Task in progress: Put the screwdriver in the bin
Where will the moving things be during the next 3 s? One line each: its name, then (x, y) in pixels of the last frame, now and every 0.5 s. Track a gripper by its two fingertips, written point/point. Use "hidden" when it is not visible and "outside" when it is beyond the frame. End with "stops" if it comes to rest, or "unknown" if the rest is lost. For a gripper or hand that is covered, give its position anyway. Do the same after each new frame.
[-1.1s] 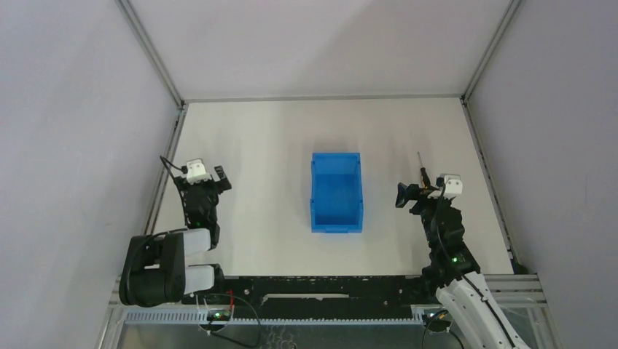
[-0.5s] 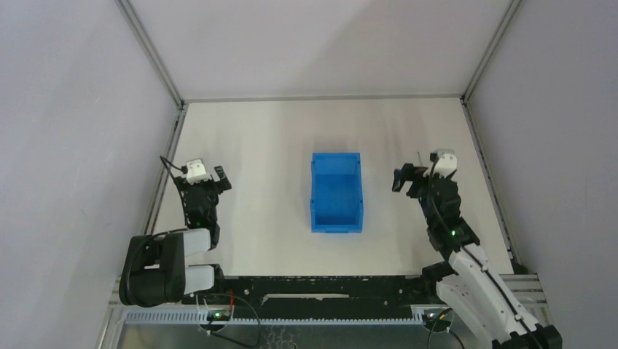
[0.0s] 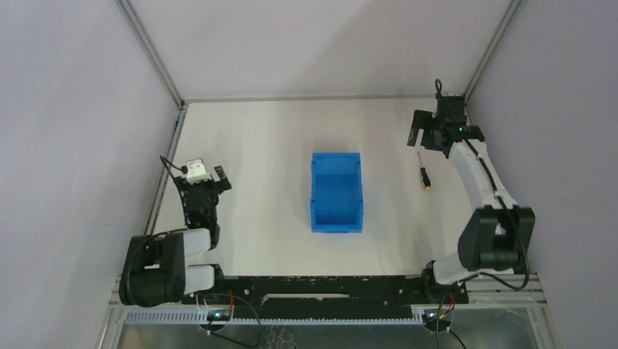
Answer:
black and yellow screwdriver: (424, 174) (424, 174) (437, 149) (377, 146) (340, 174) (331, 204) (330, 205)
right gripper: (410, 145)/(426, 148) (415, 172)/(434, 175) (432, 150)/(440, 153) (374, 147)/(380, 150) (337, 174)/(343, 177) (327, 201)/(335, 203) (333, 178)/(346, 183)

